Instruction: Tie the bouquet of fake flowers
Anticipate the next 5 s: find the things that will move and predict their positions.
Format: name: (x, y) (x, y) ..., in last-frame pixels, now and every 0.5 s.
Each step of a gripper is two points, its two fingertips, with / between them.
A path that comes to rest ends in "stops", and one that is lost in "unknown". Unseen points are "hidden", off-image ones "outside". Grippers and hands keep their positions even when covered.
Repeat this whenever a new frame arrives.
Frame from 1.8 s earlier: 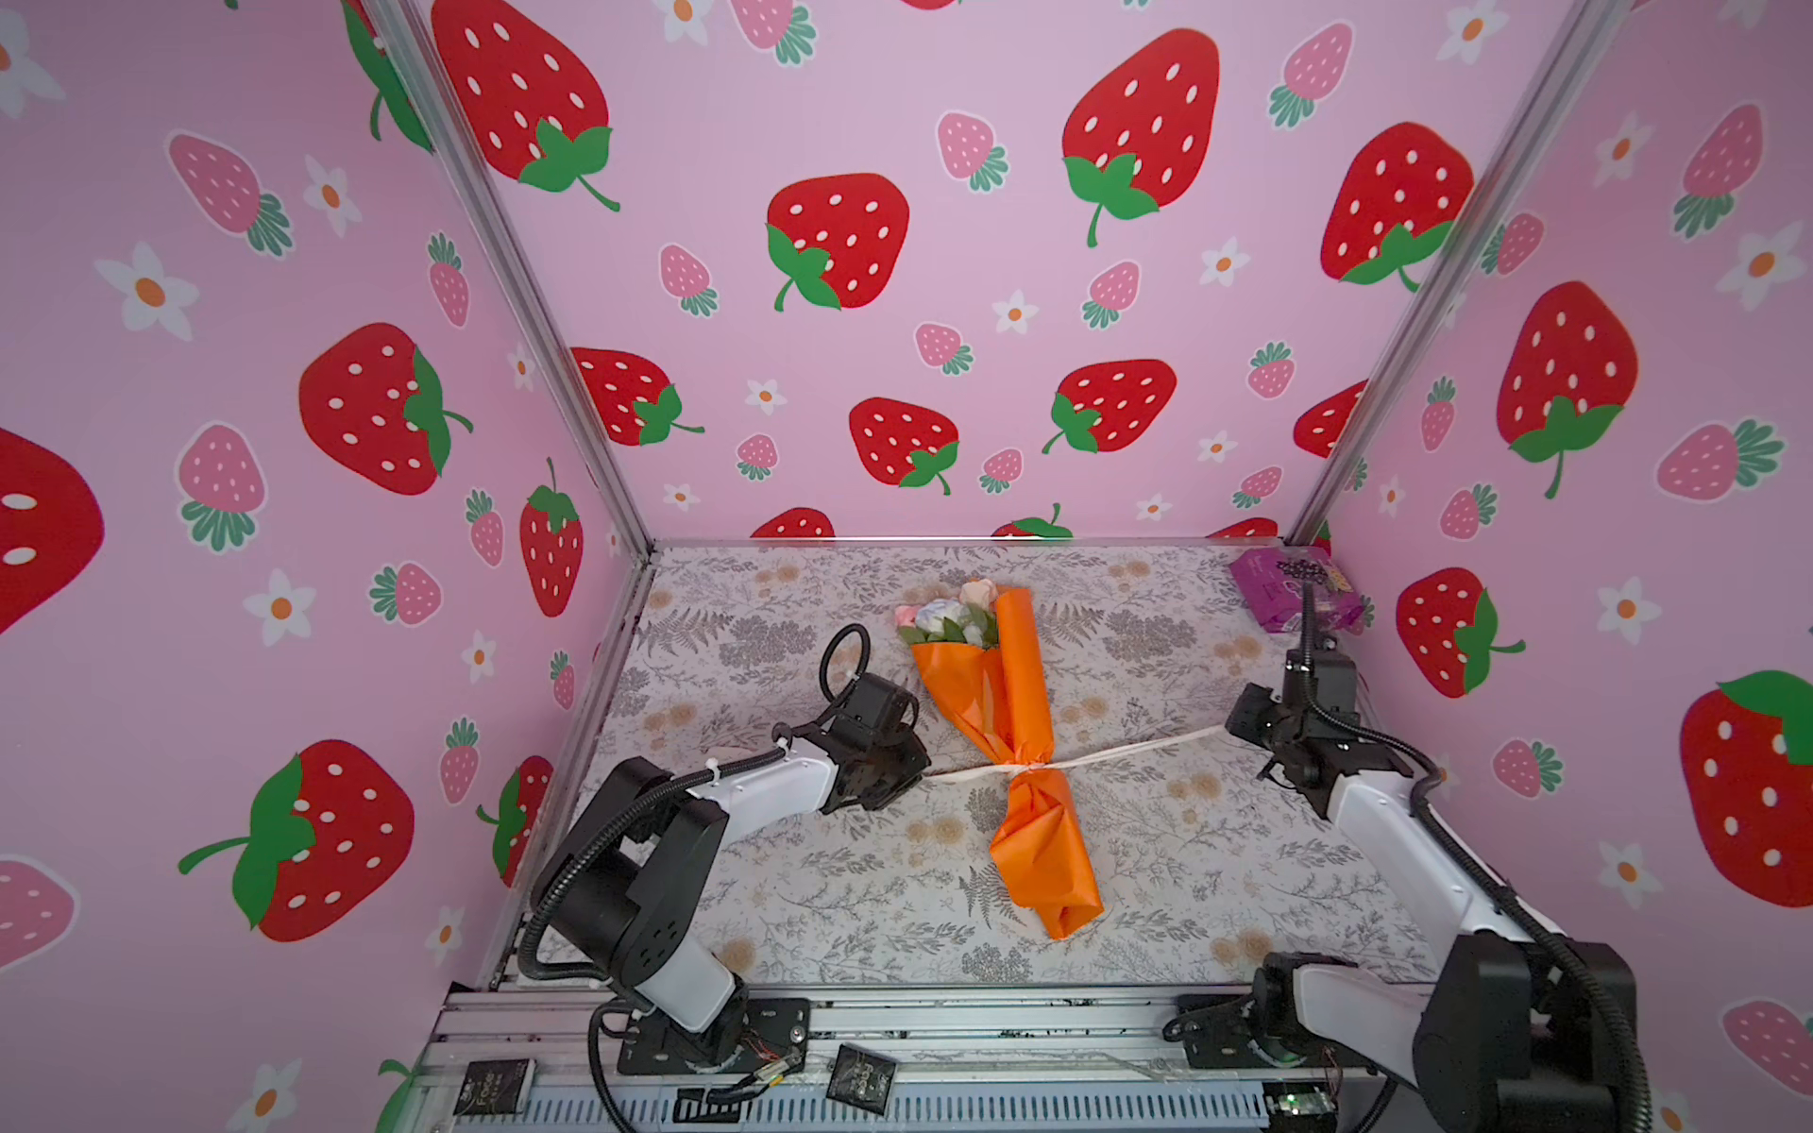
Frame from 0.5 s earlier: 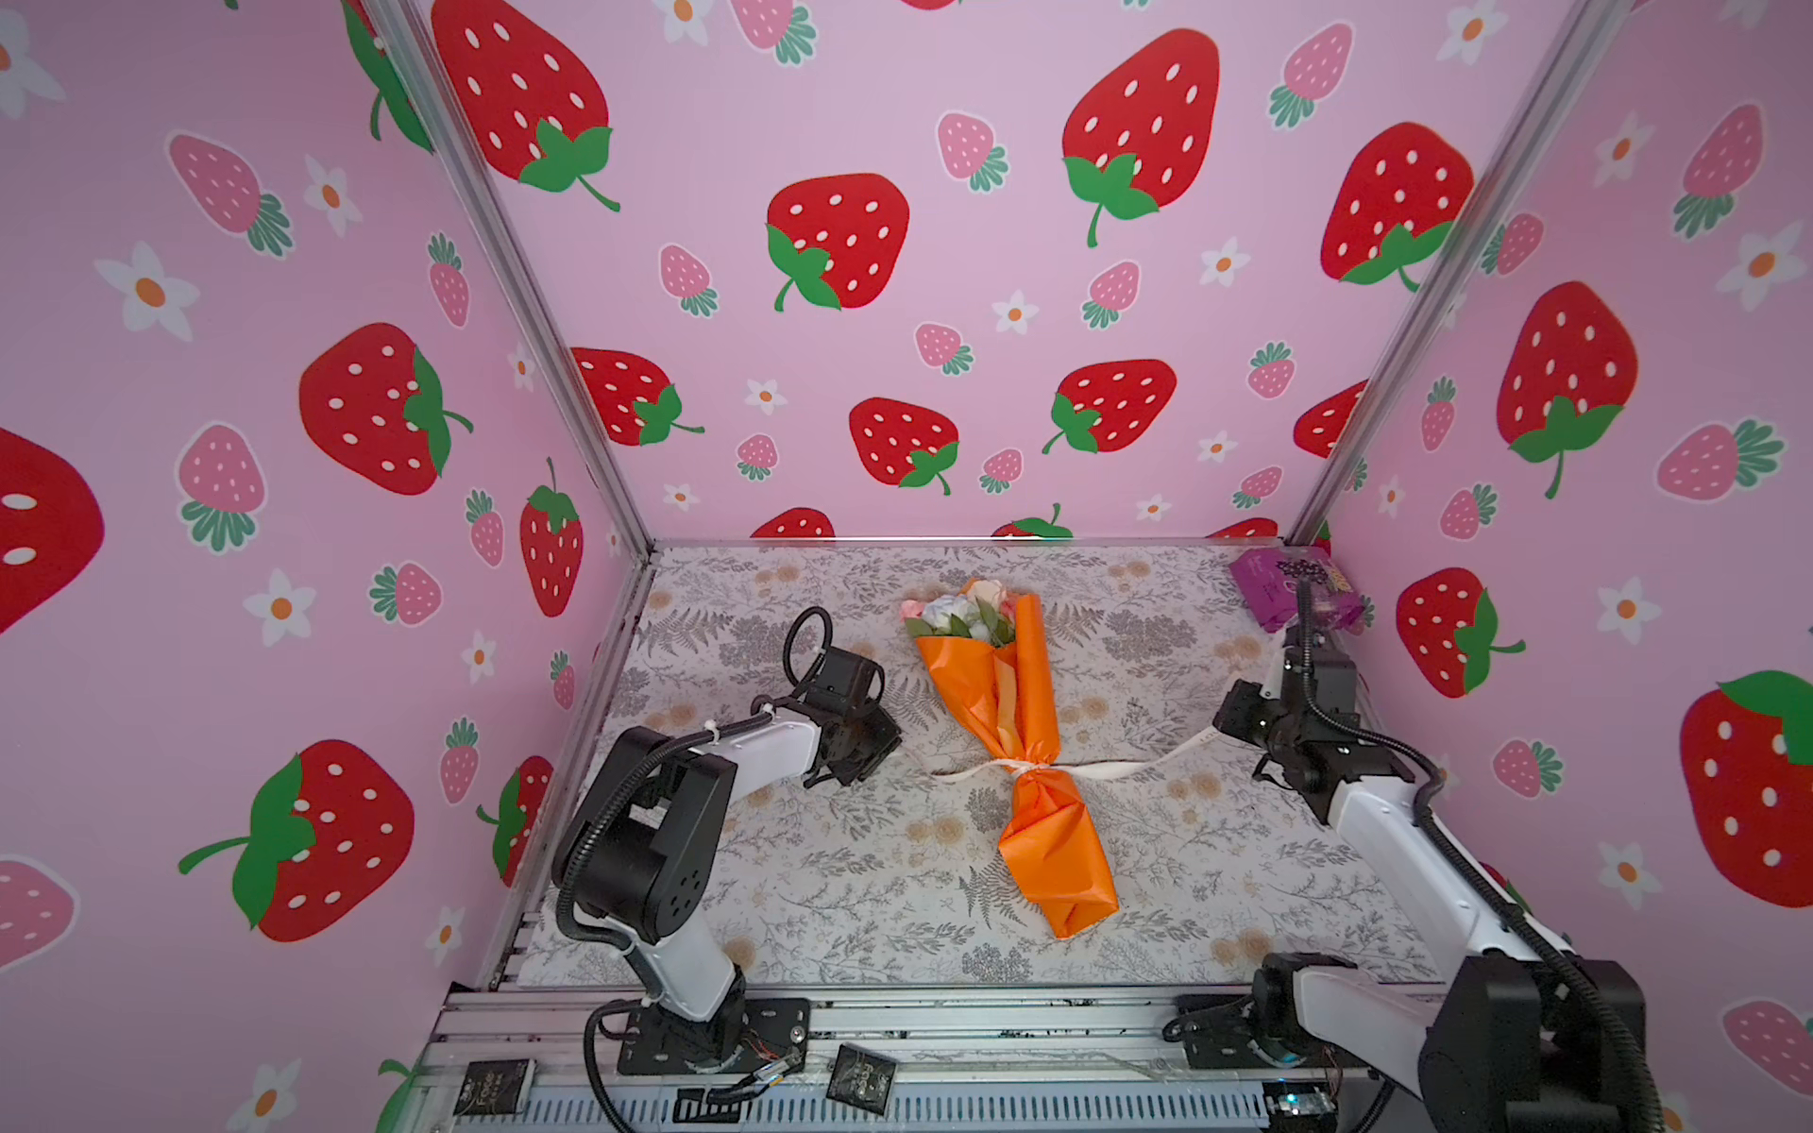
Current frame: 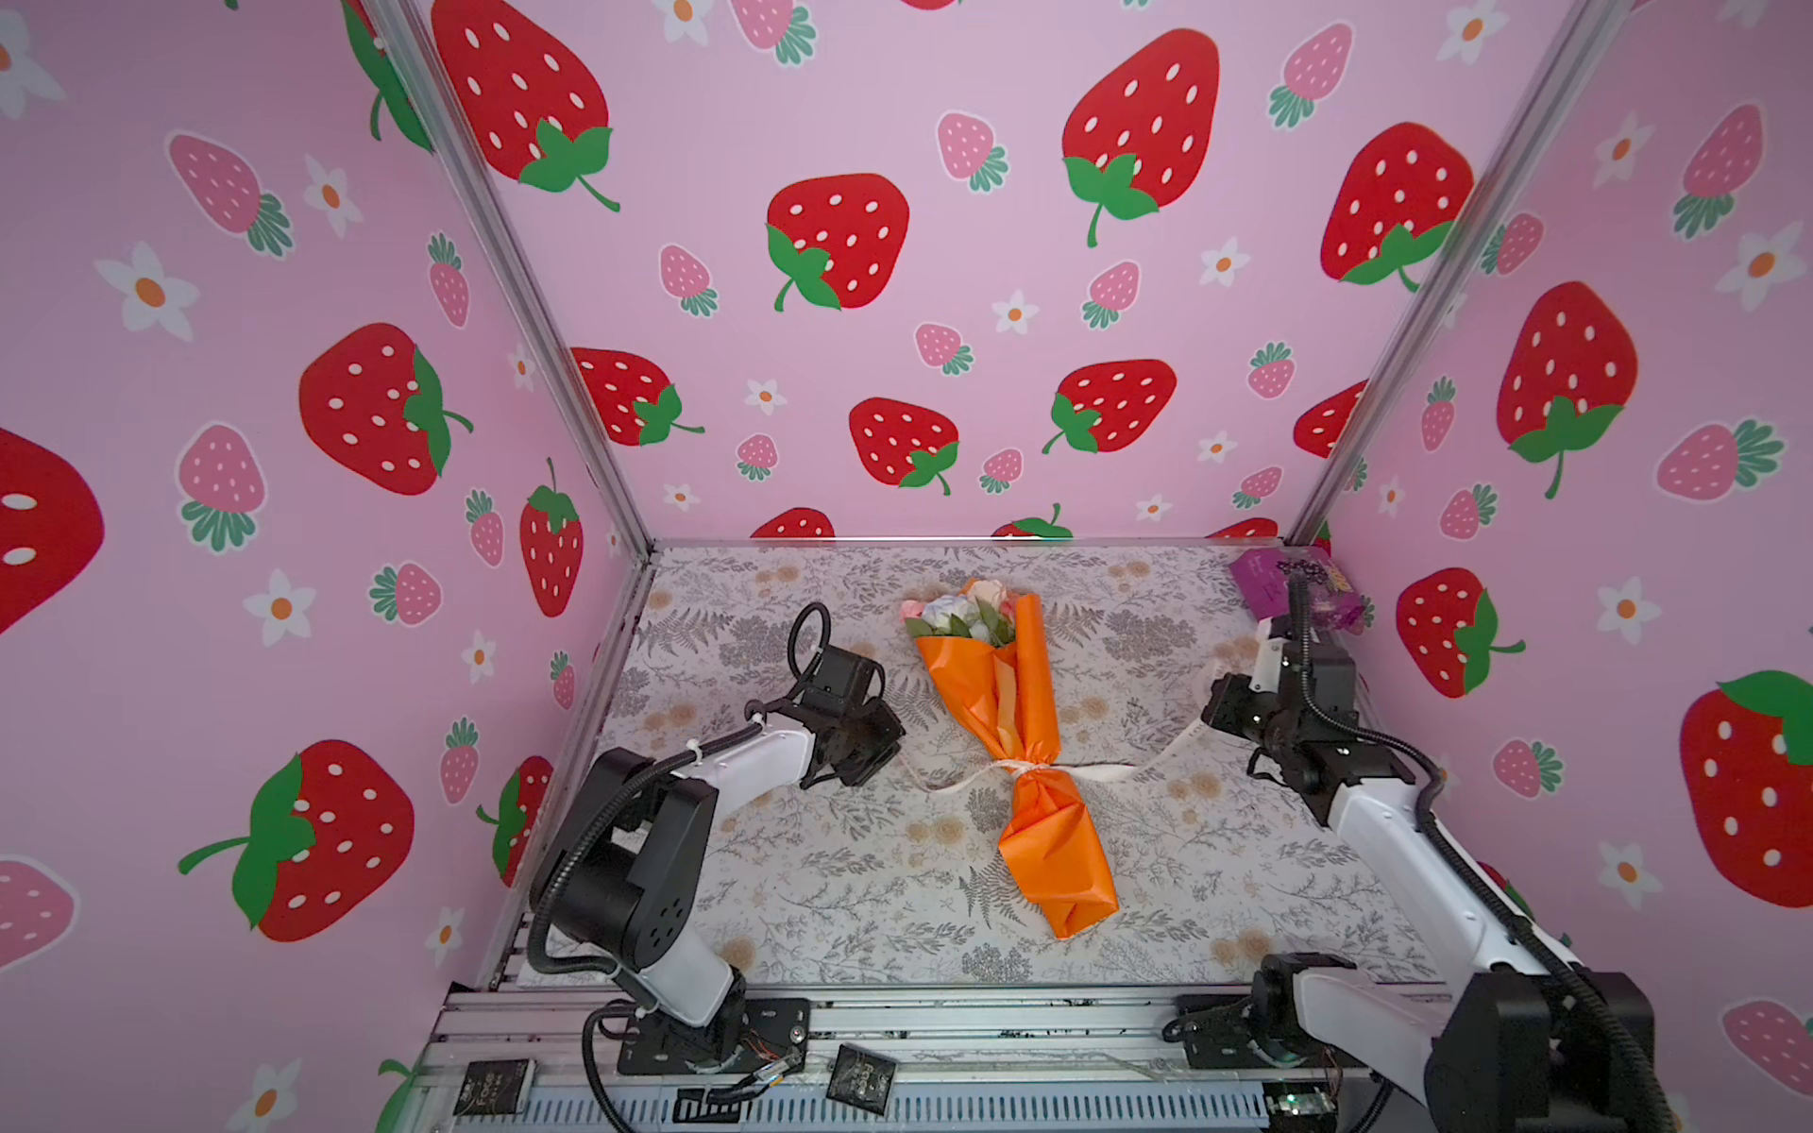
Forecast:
cream ribbon: (1065, 765) (1079, 734) (1023, 719) (1008, 749) (1016, 764) (1013, 761) (1007, 758) (1003, 755) (993, 755) (975, 759) (960, 762)
robot's left gripper: (898, 745)/(898, 745) (993, 757)/(993, 757) (1021, 791)/(1021, 791) (1010, 795)/(1010, 795) (1019, 777)/(1019, 777) (1018, 764)/(1018, 764) (1006, 729)/(1007, 729) (1007, 721)/(1009, 719) (959, 737)/(994, 726) (823, 772)/(856, 747) (824, 754)/(851, 729)
robot's right gripper: (1214, 689)/(1214, 689) (1144, 619)/(1144, 619) (963, 645)/(963, 645) (938, 682)/(953, 674) (1067, 694)/(1086, 688) (1036, 787)/(1052, 766) (990, 792)/(1007, 768) (997, 758)/(1000, 755) (1020, 741)/(1020, 741) stops

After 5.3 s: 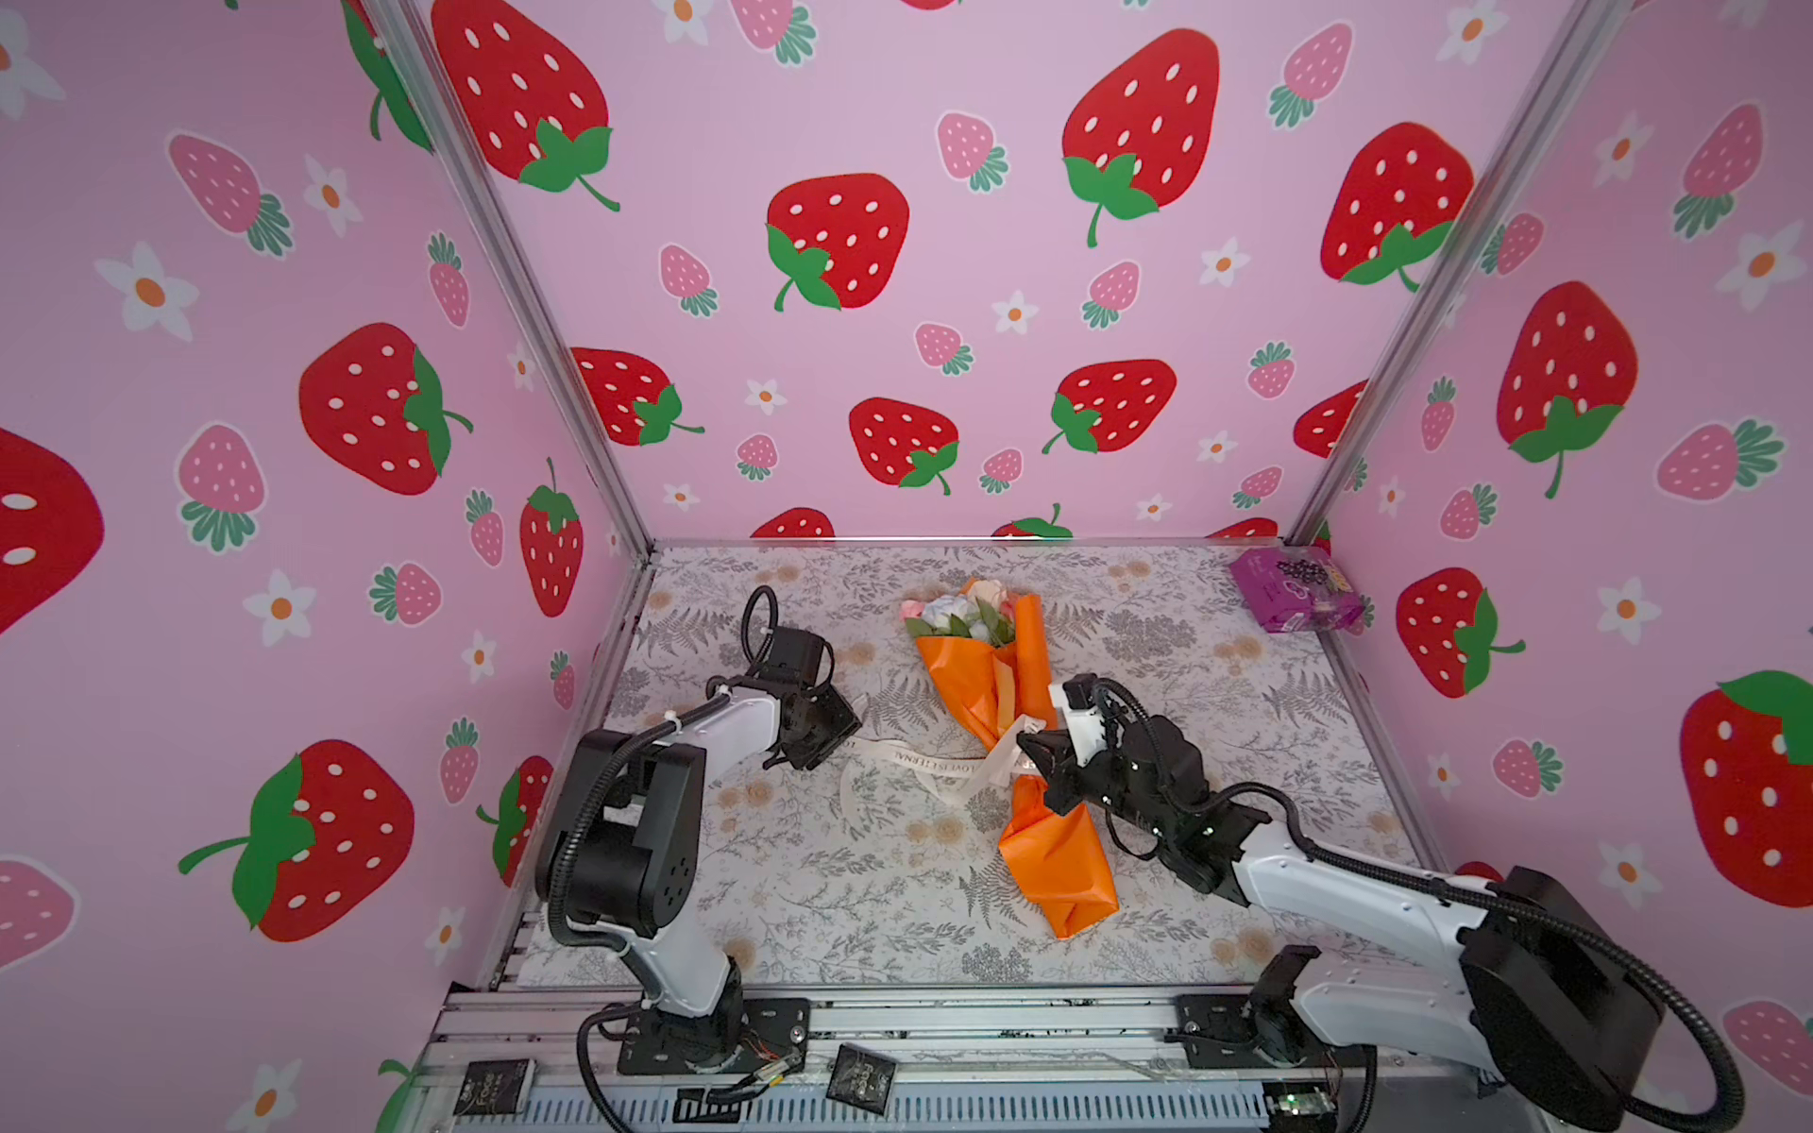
cream ribbon: (960, 762) (954, 756) (957, 755) (991, 758) (1040, 766) (1060, 771) (1060, 772) (1057, 775) (1044, 785) stops
robot's left gripper: (832, 743)/(854, 723) (849, 729)/(849, 729) (848, 688)/(848, 688) (966, 765)/(966, 765) (1106, 795)/(1106, 795) (1165, 826)/(1165, 826) (1163, 807)/(1183, 823) (1100, 789)/(1121, 807) (960, 725)/(986, 716) (982, 752)/(1009, 733) (1000, 740)/(1010, 734)
robot's right gripper: (1019, 745)/(1019, 745) (1022, 745)/(1023, 745) (1018, 714)/(1018, 714) (1018, 712)/(1018, 712) (1033, 709)/(1033, 709) (1043, 706)/(1043, 706) (1045, 710)/(1045, 710) (1046, 710)/(1046, 710) (1025, 744)/(1025, 744) (1003, 771)/(1003, 771) (998, 785)/(998, 785)

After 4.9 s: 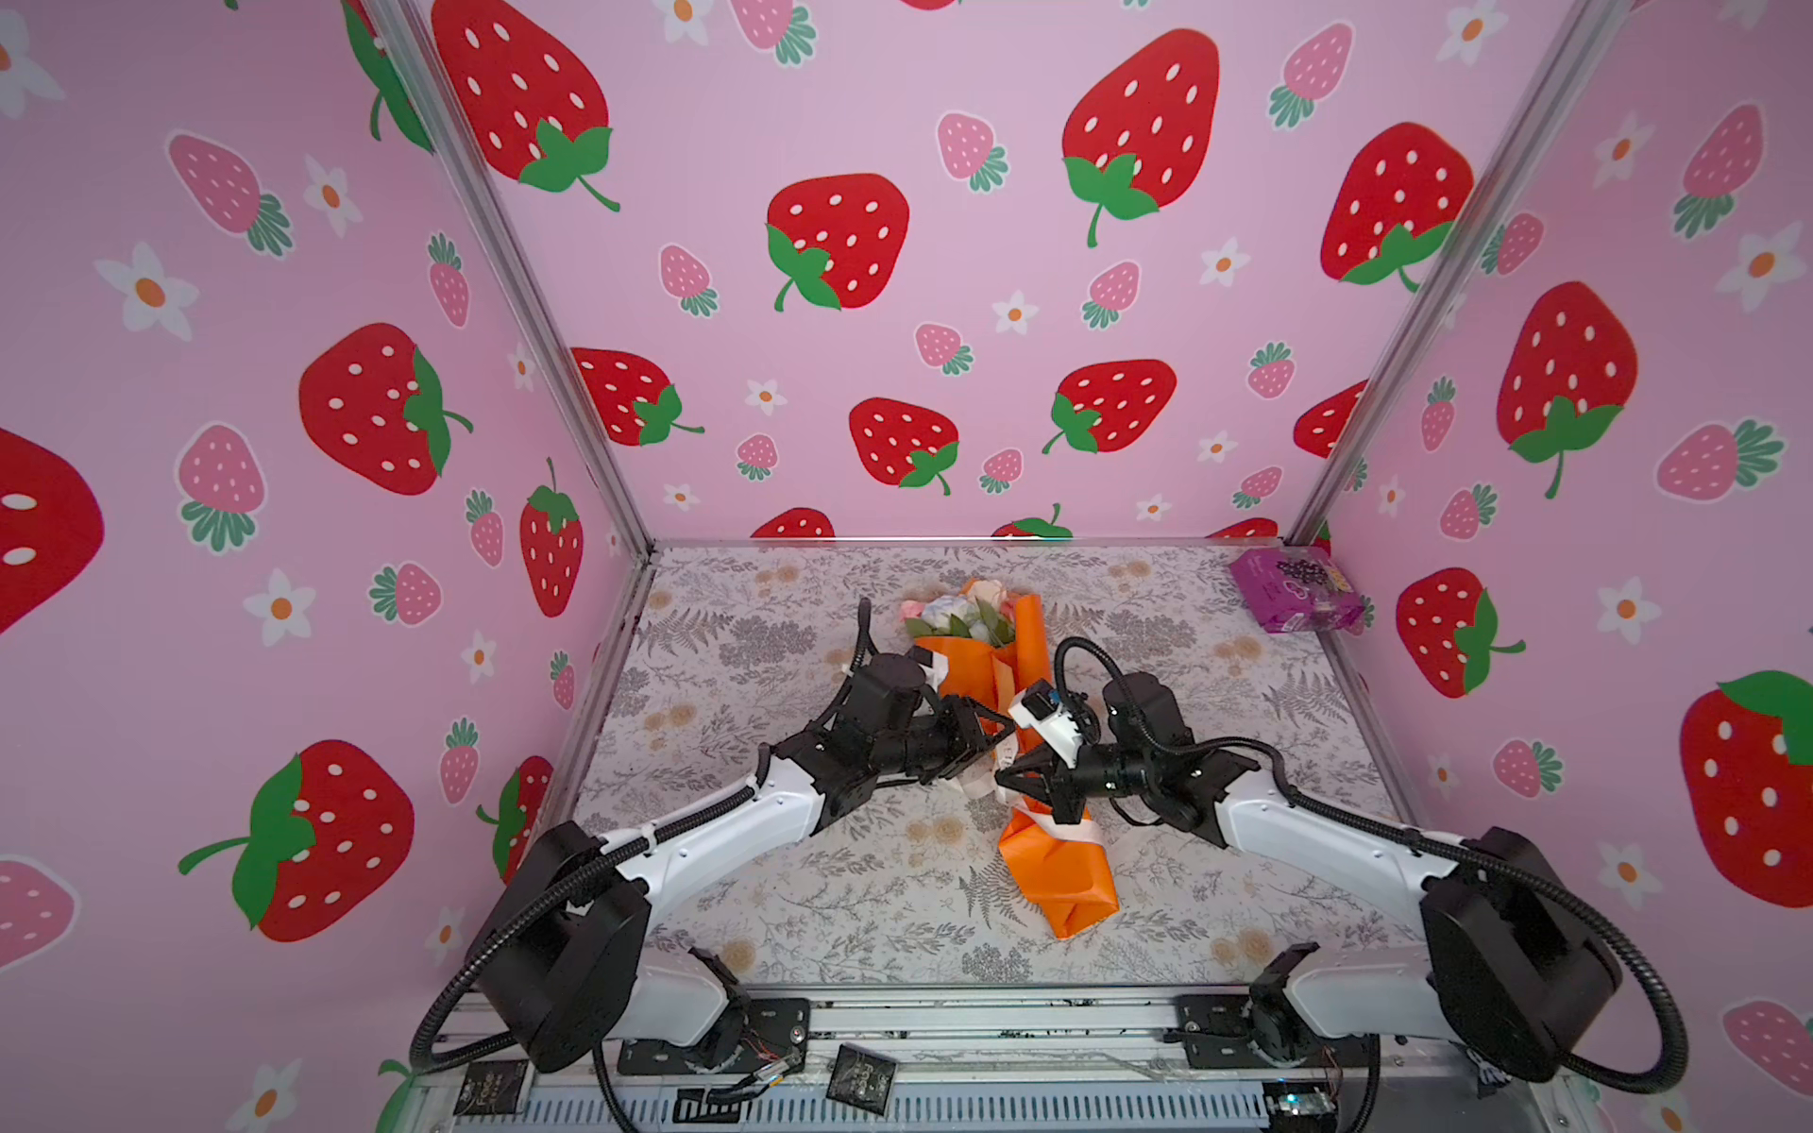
cream ribbon: (1034, 793) (1034, 793) (1031, 790) (1021, 780) (1015, 774) (1009, 775) (1002, 777) stops
robot's left gripper: (995, 743)/(1012, 732) (1006, 738)/(1007, 738) (993, 737)/(993, 737) (989, 740)/(989, 740) (988, 740)/(988, 740) (984, 743)/(984, 743) (966, 753)/(966, 753) (955, 771)/(955, 771) (922, 805)/(922, 805) (932, 768)/(956, 765) (1023, 761)/(1040, 781)
robot's right gripper: (999, 785)/(999, 784) (997, 782)/(998, 782) (1019, 786)/(1032, 768) (1043, 813)/(1054, 791) (1048, 835)/(1054, 808) (1053, 835)/(1054, 827) (1067, 796)/(1068, 796) (1078, 777)/(1078, 776) (1071, 781)/(1072, 780) (1068, 779)/(1068, 779) (1066, 796)/(1066, 795)

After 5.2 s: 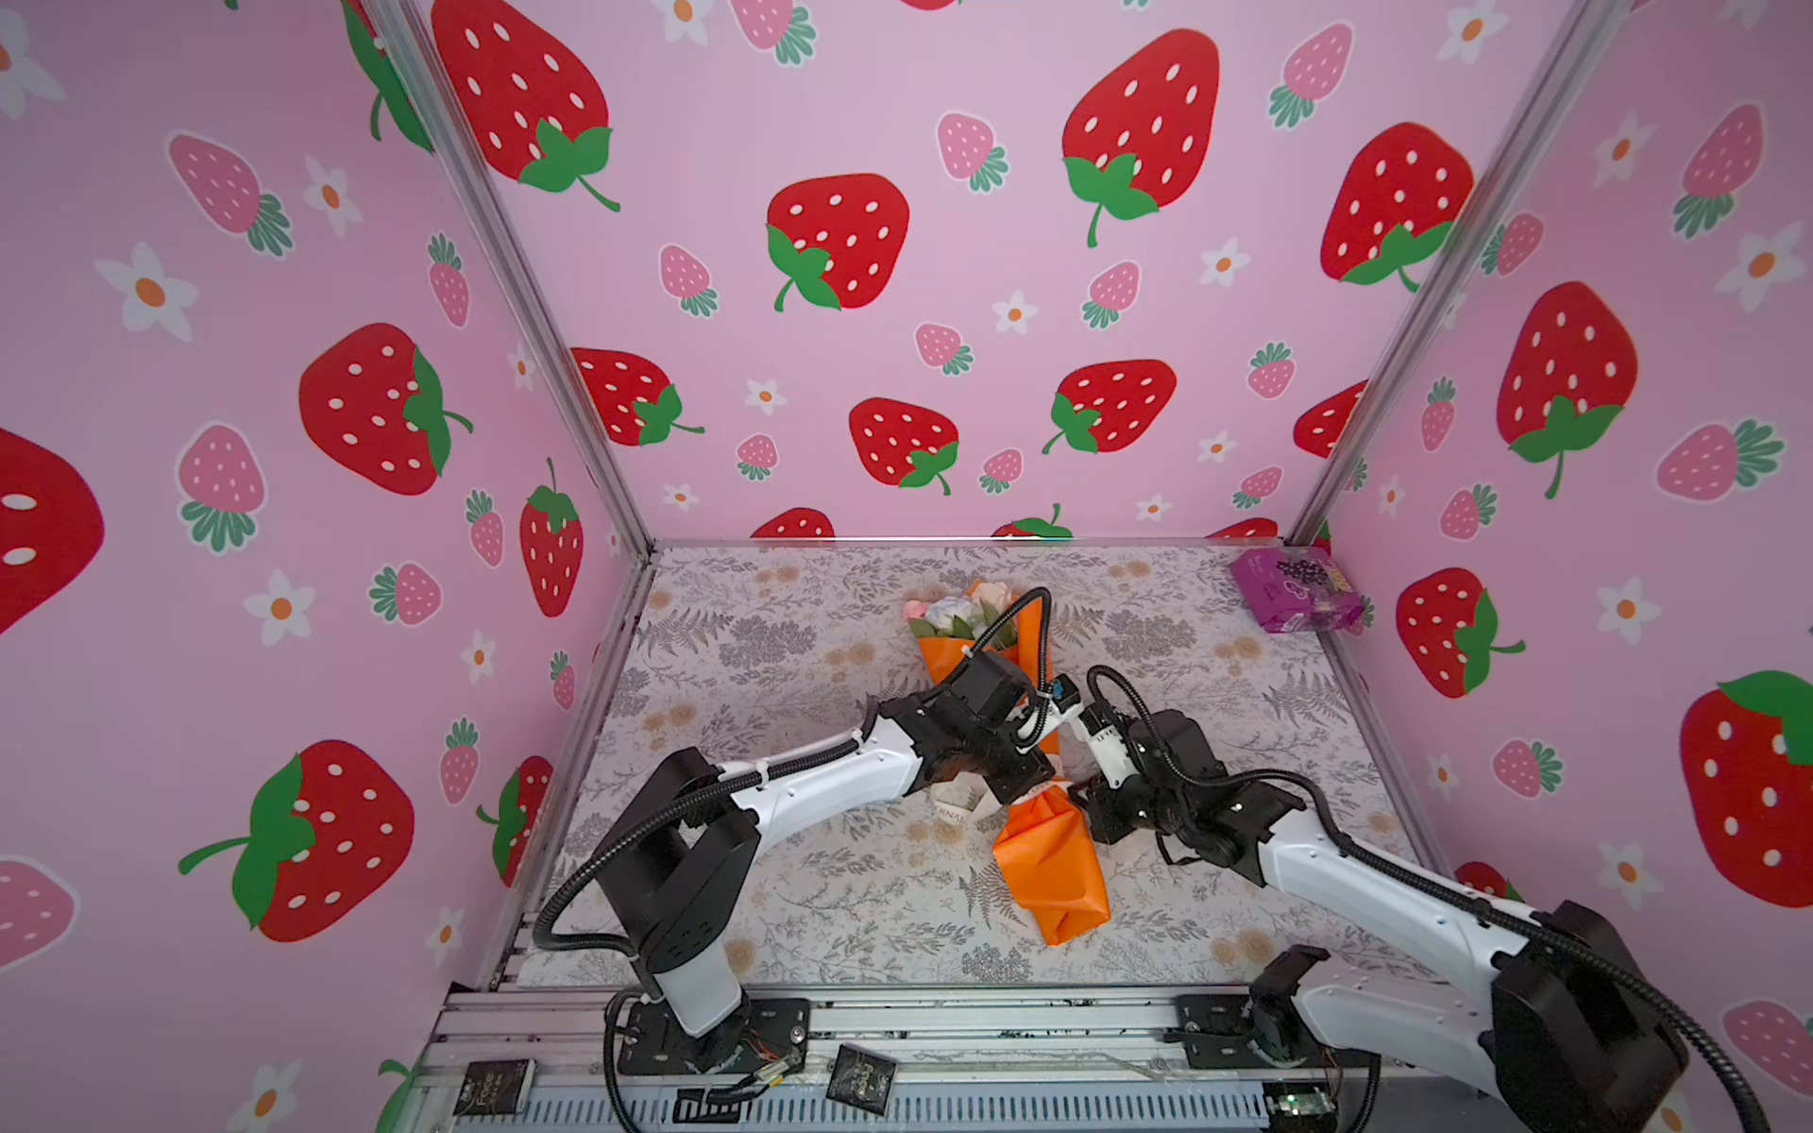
robot's left gripper: (1037, 754)/(1052, 777) (1028, 755)/(1039, 775) (1033, 765)/(1036, 770) (1043, 765)/(1043, 765) (1050, 771)/(1050, 771) (1054, 773)/(1054, 773) (1053, 779)/(1053, 779) (1054, 779)/(1054, 779) (1046, 784)/(1046, 784) (1049, 801)/(1049, 801) (1043, 802)/(1043, 802)
robot's right gripper: (1069, 796)/(1069, 796) (1071, 795)/(1071, 795) (1070, 795)/(1070, 795) (1072, 799)/(1072, 798) (1060, 797)/(1061, 797) (1056, 799)/(1057, 799) (1063, 783)/(1078, 780) (1054, 768)/(1066, 784) (1043, 760)/(1054, 785) (1037, 768)/(1050, 794) (1032, 773)/(1044, 799)

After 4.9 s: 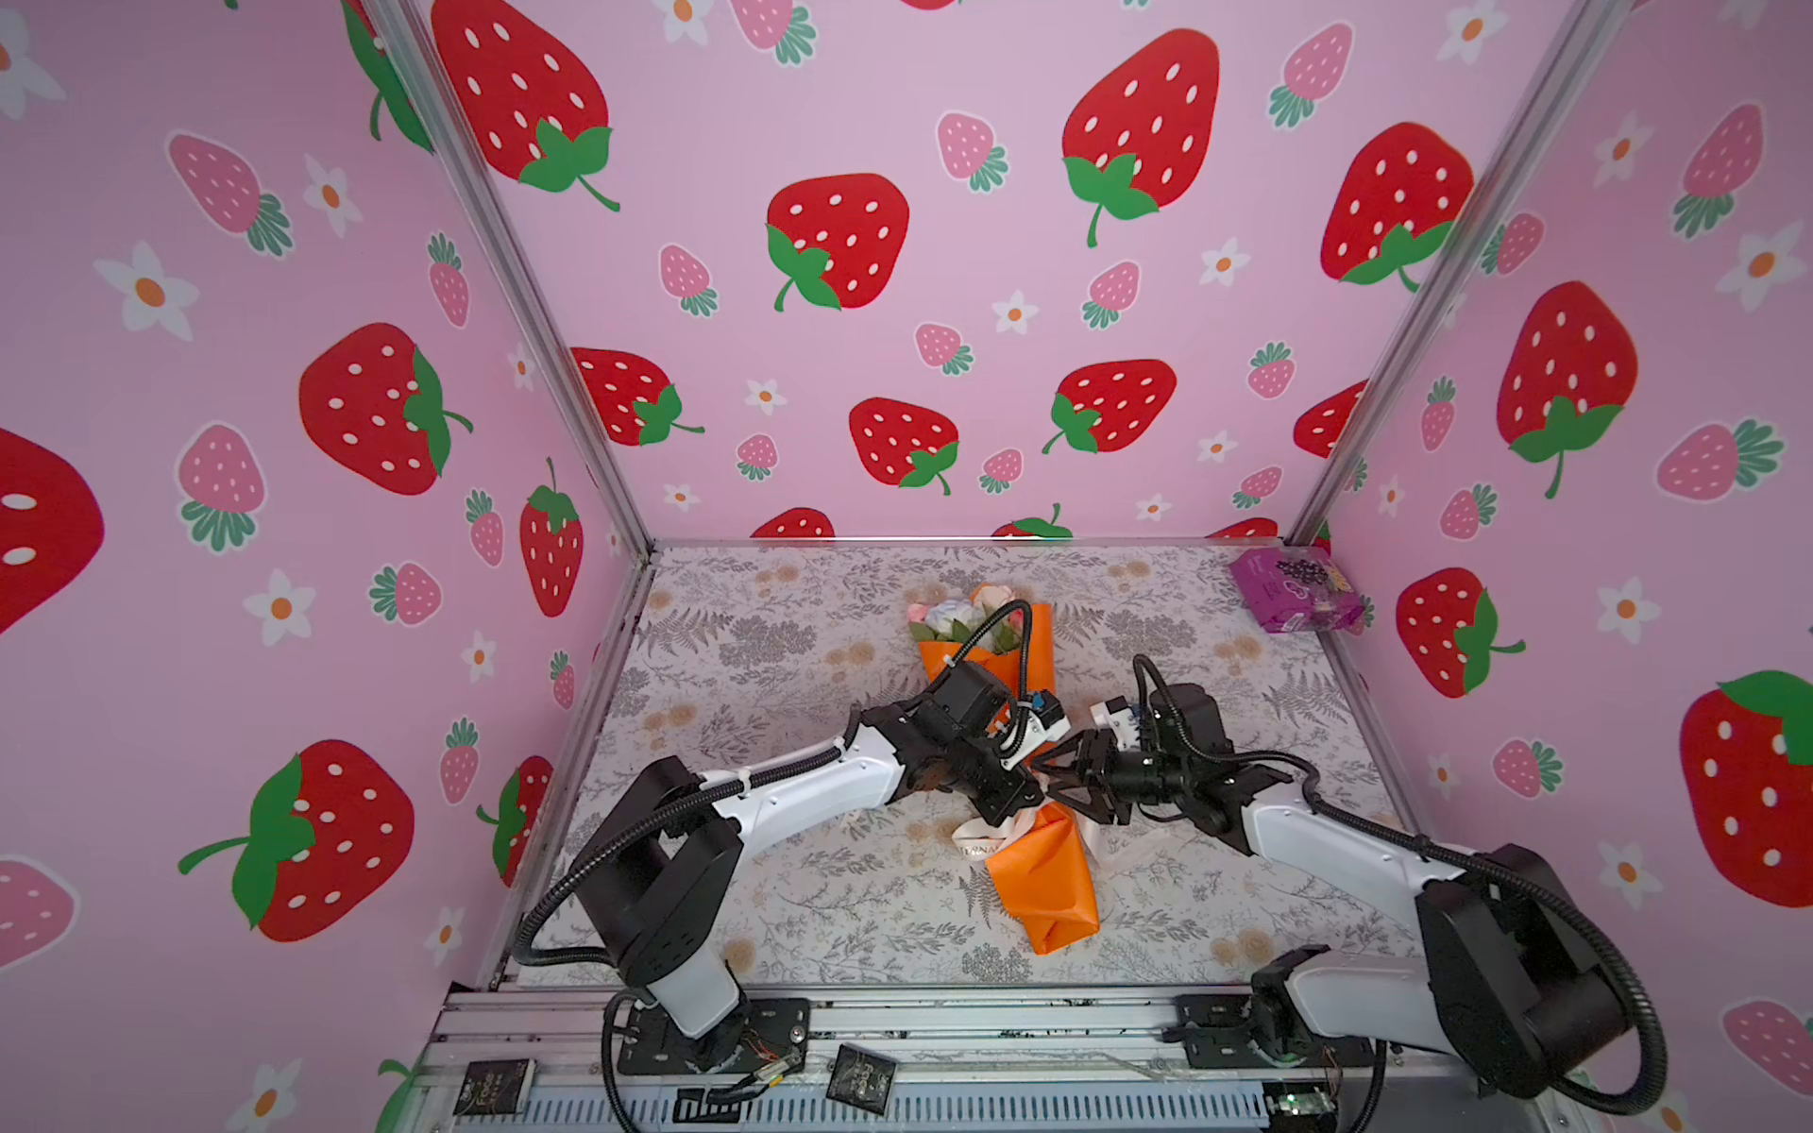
robot's right gripper: (1033, 770)/(1046, 796) (1039, 783)/(1040, 785) (1054, 776)/(1055, 776) (1063, 785)/(1063, 786) (1064, 784)/(1064, 784) (1062, 784)/(1062, 785) (1062, 787)/(1062, 787) (1064, 787)/(1064, 787) (1067, 788)/(1067, 788) (1060, 771)/(1061, 772) (1054, 762)/(1070, 771)

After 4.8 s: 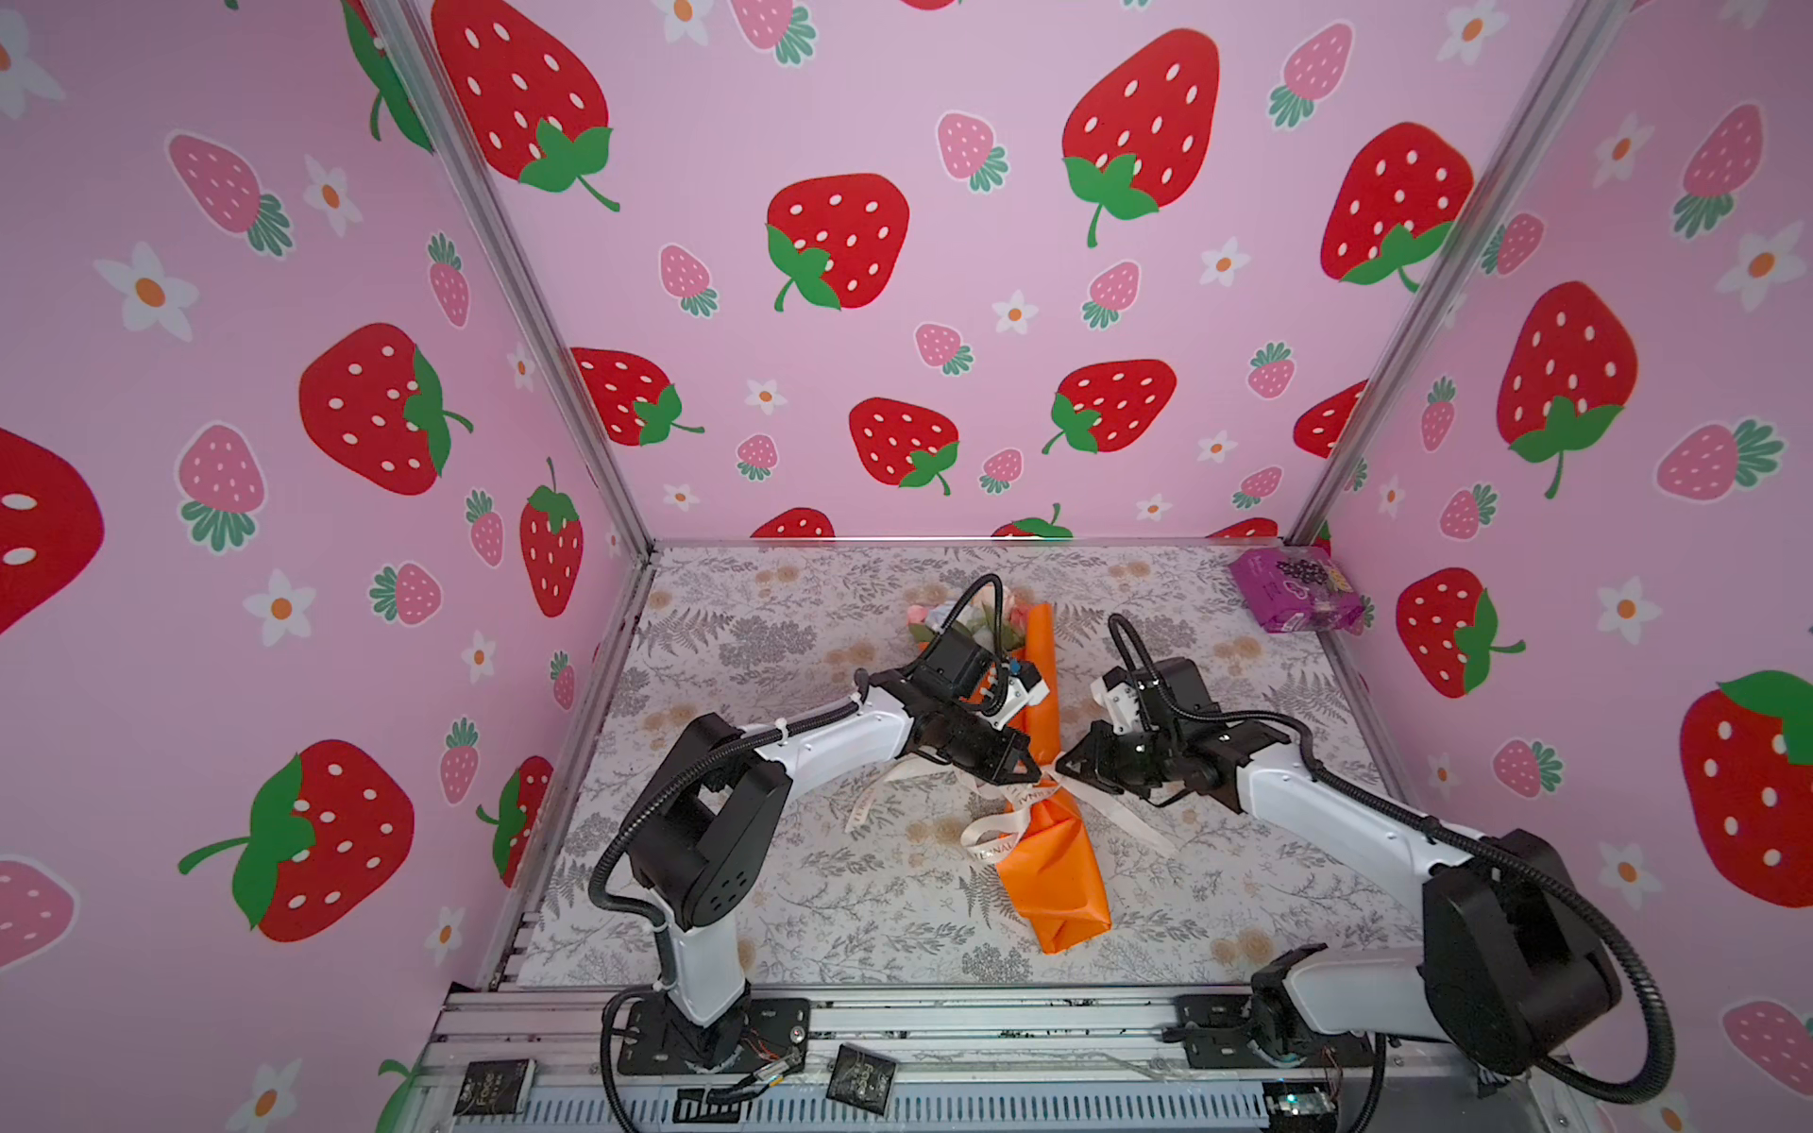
robot's left gripper: (1038, 779)/(1038, 779) (1037, 758)/(1037, 758) (1037, 758)/(1037, 758) (1037, 757)/(1037, 757) (1037, 756)/(1037, 756) (1024, 751)/(1024, 751) (1022, 757)/(1022, 757) (1024, 753)/(1024, 753) (1017, 737)/(1017, 737) (1009, 749)/(1009, 749) (1009, 750)/(1009, 750)
robot's right gripper: (1057, 770)/(1060, 772) (1072, 741)/(1092, 750) (1015, 796)/(1035, 804) (1010, 797)/(1024, 803) (1035, 801)/(1035, 802) (1061, 782)/(1065, 783) (1051, 788)/(1064, 791) (1054, 797)/(1061, 798) (1082, 778)/(1087, 778) (1063, 778)/(1085, 785) (1055, 792)/(1067, 799)

